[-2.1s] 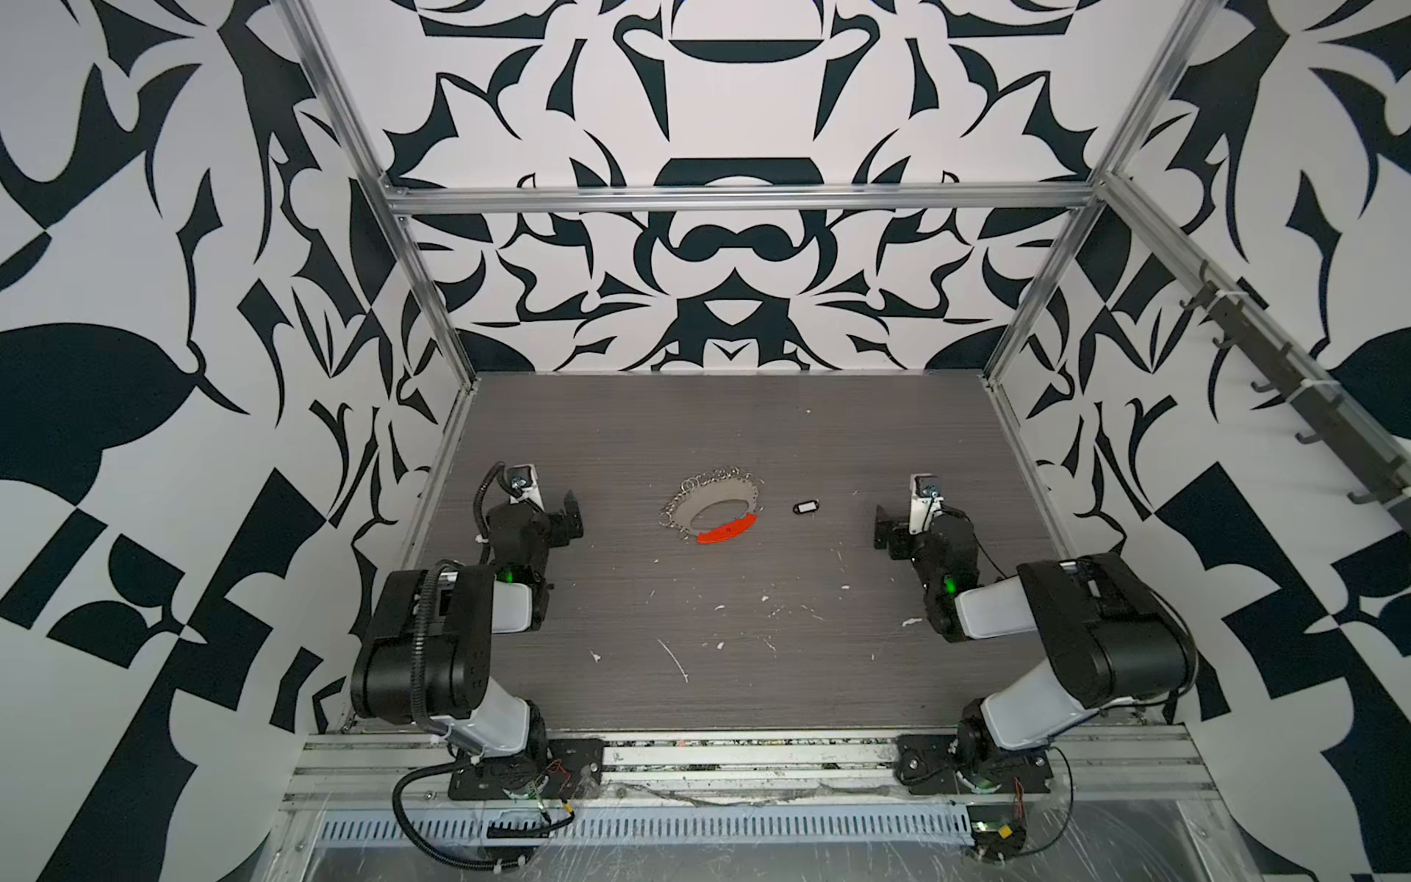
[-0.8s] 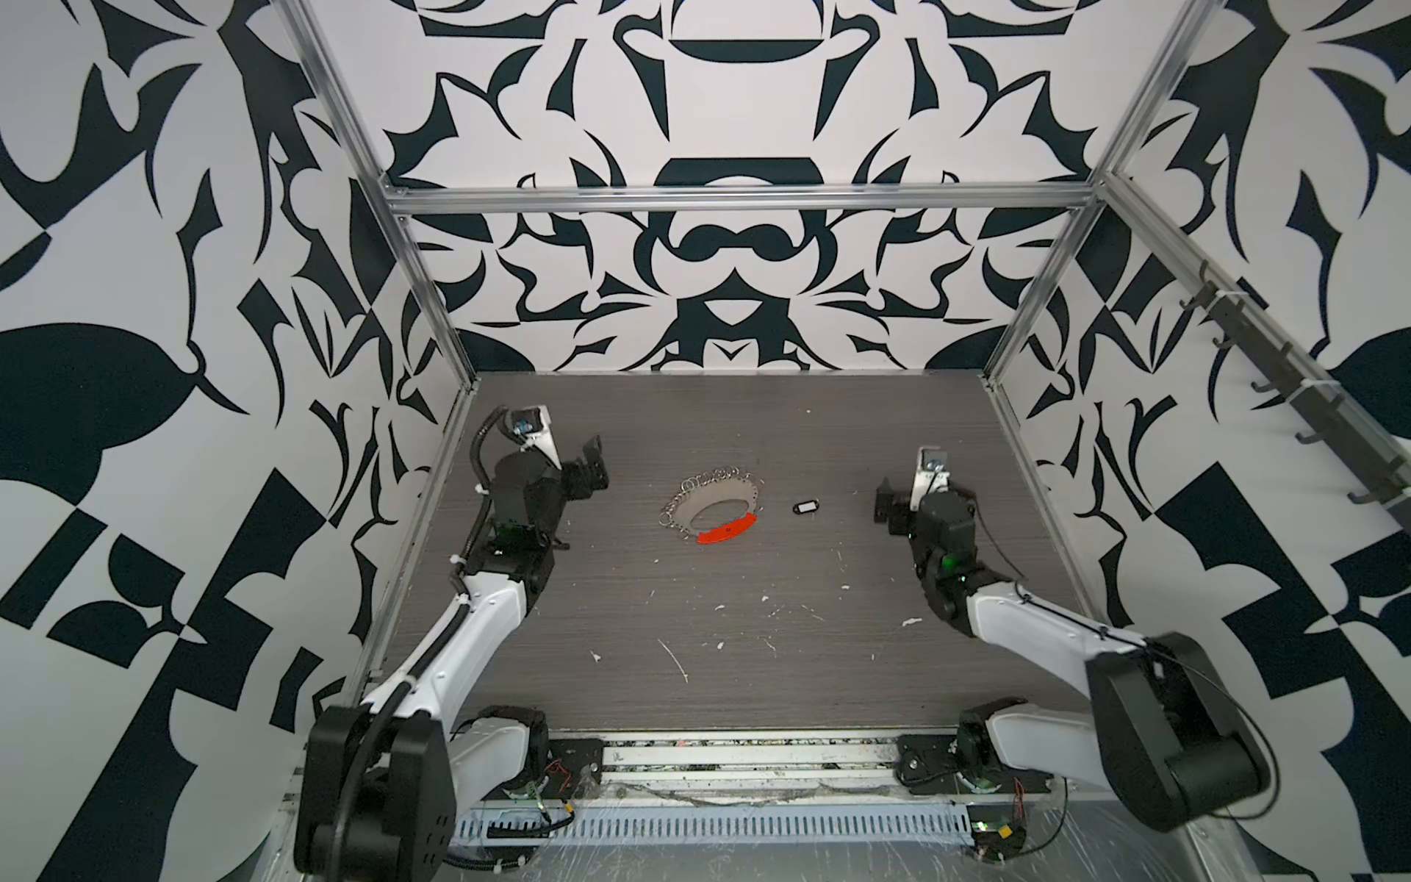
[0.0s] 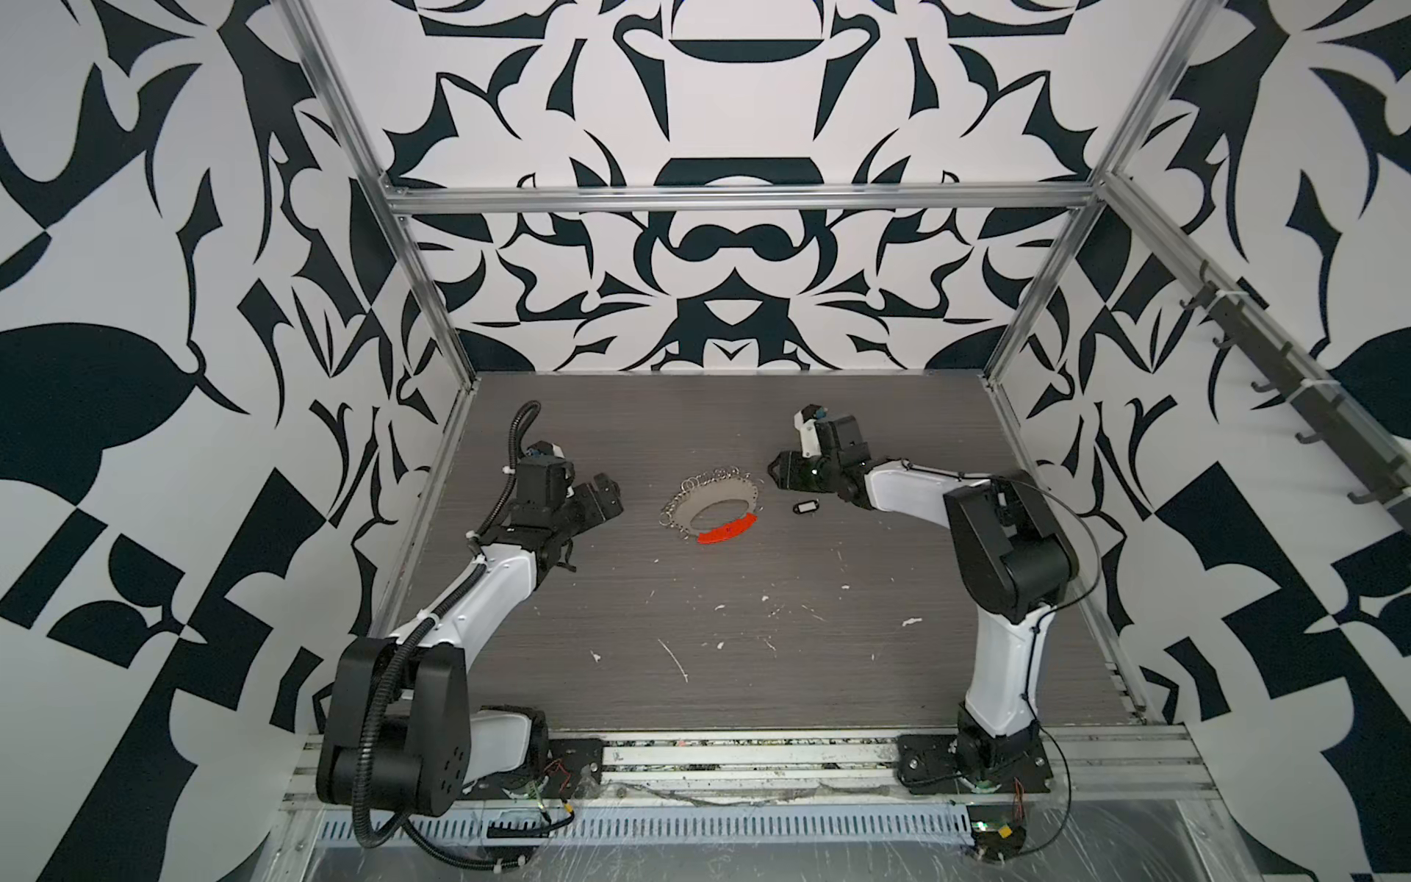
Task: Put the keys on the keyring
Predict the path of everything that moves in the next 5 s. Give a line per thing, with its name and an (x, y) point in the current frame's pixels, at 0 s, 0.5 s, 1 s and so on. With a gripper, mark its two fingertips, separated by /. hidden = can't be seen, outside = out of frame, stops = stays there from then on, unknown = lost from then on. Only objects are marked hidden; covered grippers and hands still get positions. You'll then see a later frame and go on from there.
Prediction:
large metal keyring with red handle: (712, 507) (712, 507) (709, 509) (710, 505) (760, 468) (723, 504) (745, 471) (737, 466) (736, 444) (710, 427) (704, 430)
robot's left gripper: (571, 509)/(616, 487) (565, 501)/(610, 477) (565, 503)/(611, 479) (562, 502)/(608, 477) (566, 484)/(603, 453) (637, 442)/(662, 432) (685, 410)/(698, 409) (702, 408)/(710, 408) (704, 394)/(709, 393) (709, 378)/(714, 377) (712, 377)/(716, 375)
robot's right gripper: (772, 469)/(792, 471) (753, 485)/(767, 486) (758, 489)/(758, 489) (746, 485)/(746, 485) (759, 429)/(759, 429) (760, 443)/(760, 443) (739, 428)/(739, 428) (731, 411)/(731, 411) (731, 386)/(731, 386) (728, 378)/(728, 378) (727, 374)/(727, 374)

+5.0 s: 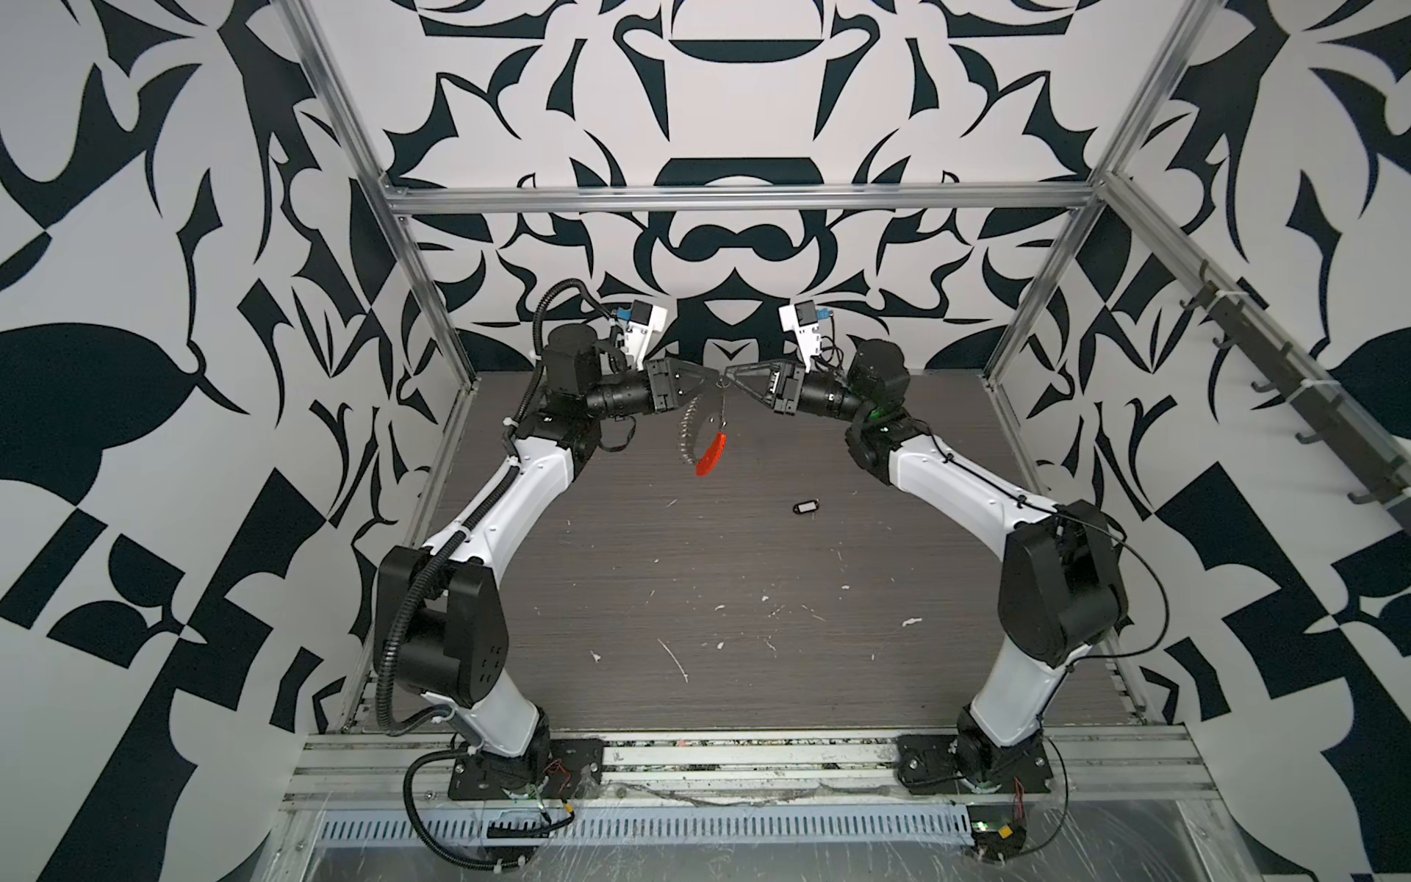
robot's left gripper: (712, 376)/(716, 375) (715, 377)/(719, 376) (719, 375)/(719, 375) (710, 376)/(710, 376) (703, 356)/(703, 356) (704, 355)/(704, 355) (704, 355)/(704, 355) (705, 355)/(705, 355) (706, 355)/(706, 355) (704, 379)/(711, 376) (697, 432)/(700, 437)
robot's right gripper: (726, 374)/(726, 374) (723, 371)/(723, 371) (722, 368)/(722, 368) (749, 356)/(750, 356) (734, 365)/(734, 365) (721, 367)/(721, 367) (713, 359)/(714, 359) (711, 356)/(712, 356) (708, 350)/(708, 350) (715, 367)/(715, 367) (727, 405)/(727, 405)

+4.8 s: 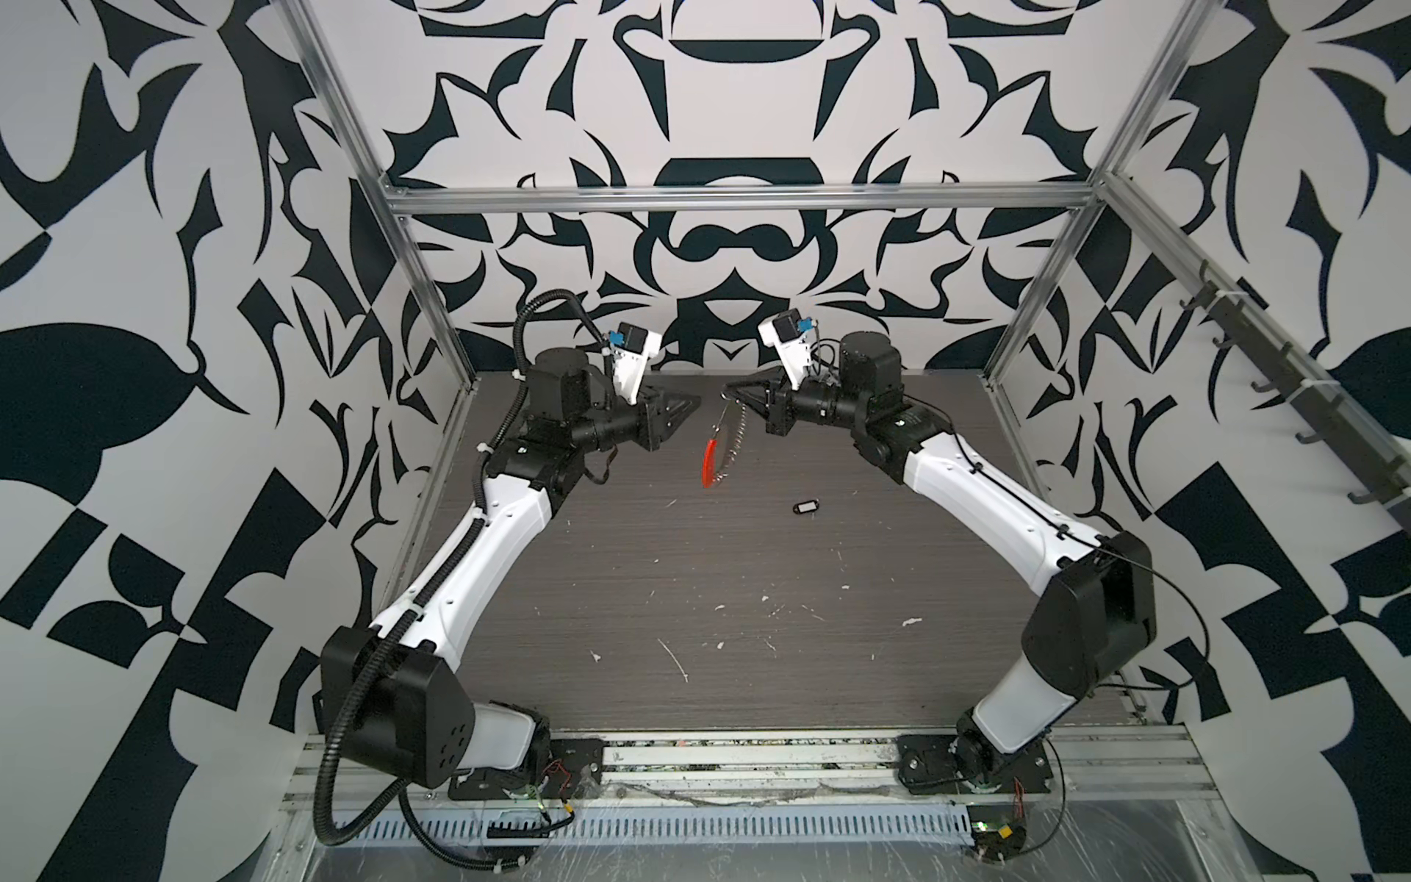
large metal keyring with red handle: (725, 441) (718, 453) (711, 465) (706, 470) (701, 473) (694, 473) (692, 475) (692, 477) (693, 459) (699, 461) (702, 468)
robot's left gripper: (693, 398)/(700, 401) (697, 419)/(701, 426) (705, 425)/(708, 432) (695, 421)/(698, 426) (690, 412)/(693, 417) (693, 414)/(696, 421) (696, 419)/(699, 425) stops
robot's right gripper: (729, 387)/(729, 387) (719, 415)/(719, 415) (711, 413)/(711, 412) (708, 414)/(708, 413) (703, 416)/(703, 416) (699, 414)/(699, 414) (691, 416)/(691, 416) (690, 416)/(690, 416) (688, 407)/(688, 407) (688, 407)/(688, 407) (693, 396)/(699, 388)

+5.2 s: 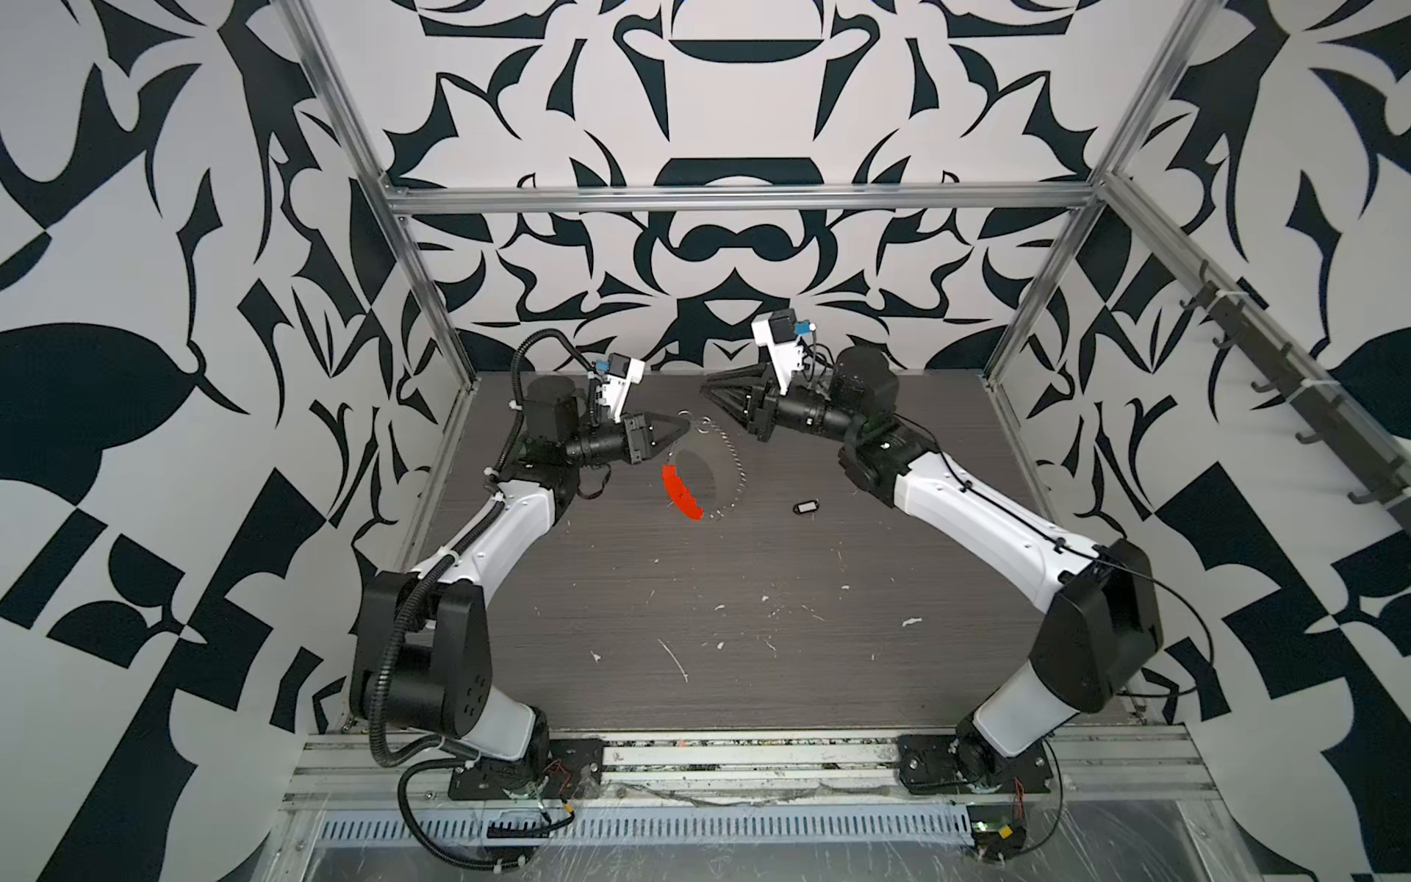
robot's left gripper: (687, 423)/(688, 423) (686, 395)/(686, 395) (685, 393)/(686, 393) (687, 394)/(687, 394) (688, 394)/(688, 394) (689, 395)/(689, 395) stops

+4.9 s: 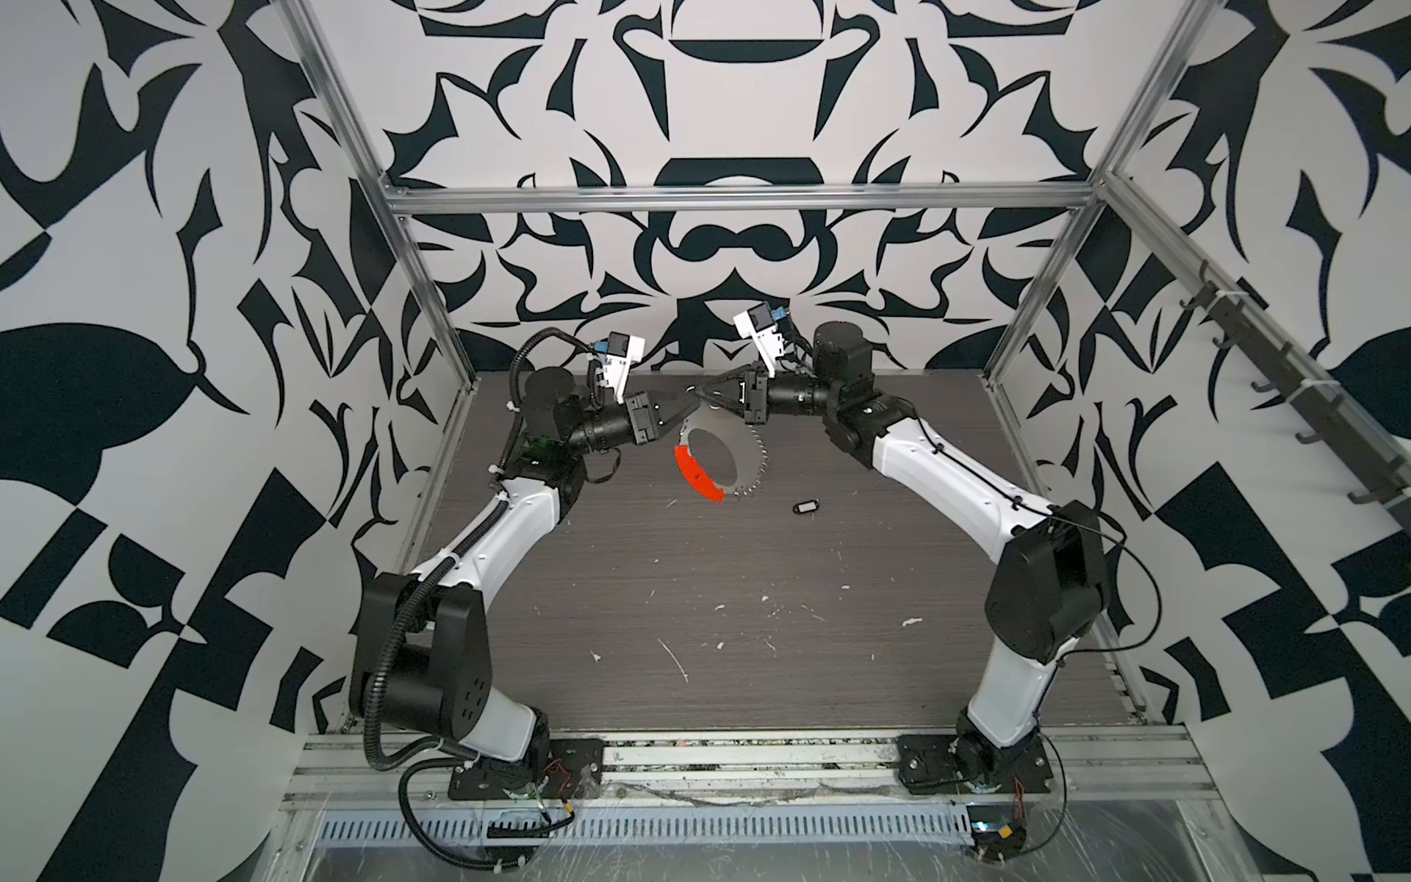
large metal keyring with red handle: (721, 452) (657, 432) (705, 459) (687, 461) (680, 459) (677, 461) (705, 463) (697, 434) (686, 435) (690, 441) (699, 441)

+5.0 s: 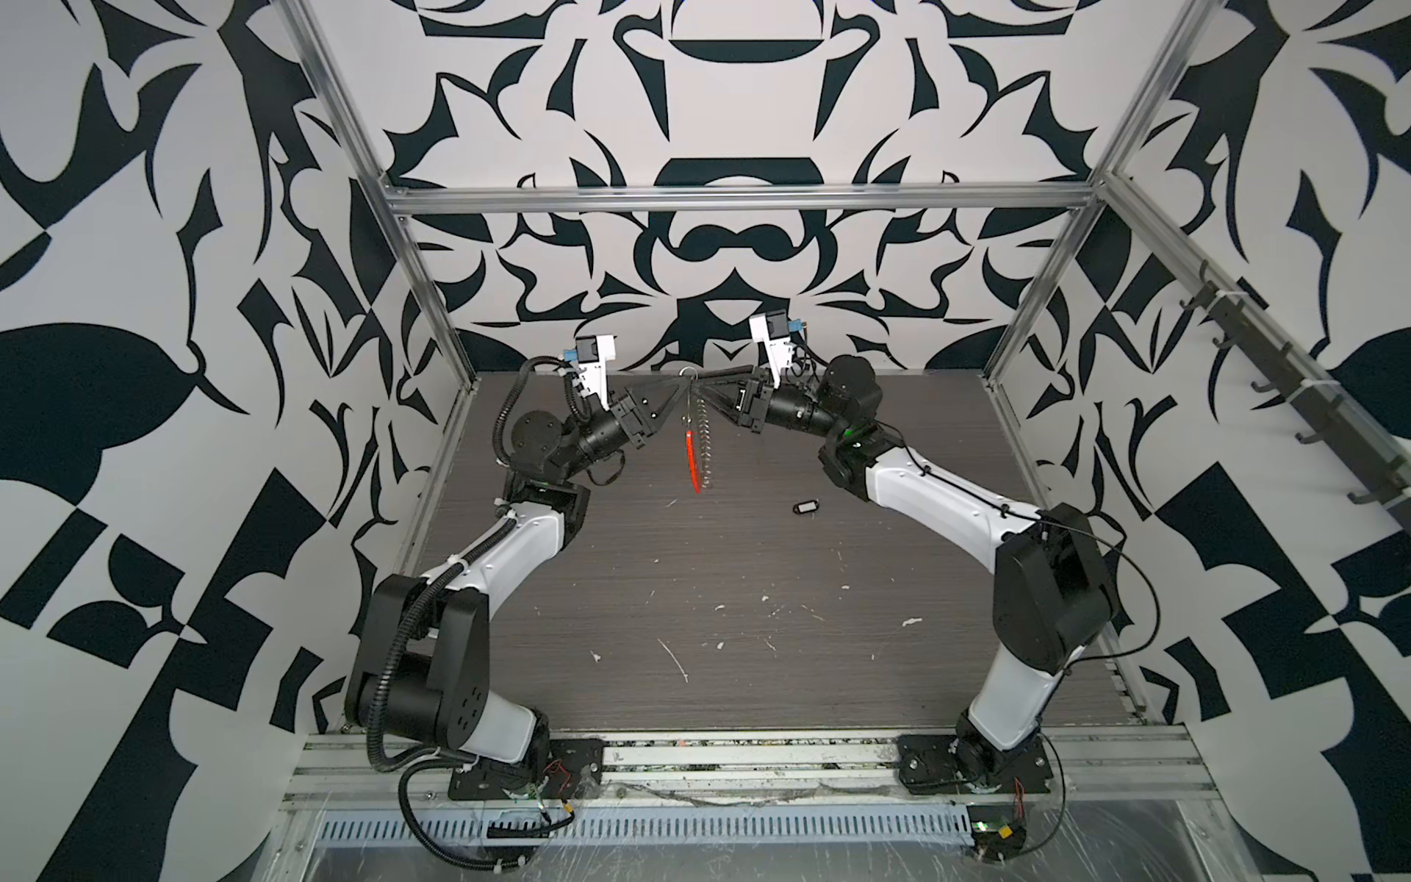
large metal keyring with red handle: (699, 441) (694, 437) (701, 438) (697, 436) (691, 446) (694, 476) (690, 483) (686, 487) (694, 483) (684, 488) (686, 494)
robot's left gripper: (685, 379)/(685, 379) (687, 381)/(687, 381) (688, 382)/(688, 382) (688, 380)/(688, 380) (687, 392)/(693, 396) (683, 427)/(688, 434) (678, 436)/(682, 442) (678, 433)/(683, 441) (682, 433)/(685, 440) (682, 434)/(682, 434) (685, 452)/(685, 452)
robot's right gripper: (693, 385)/(696, 380) (704, 375)/(707, 369) (695, 378)/(697, 373) (694, 377)/(696, 374) (695, 390)/(695, 390) (695, 422)/(695, 422) (692, 430)/(692, 430) (687, 432)/(687, 432) (682, 426)/(682, 426) (678, 422)/(678, 422) (703, 414)/(711, 404)

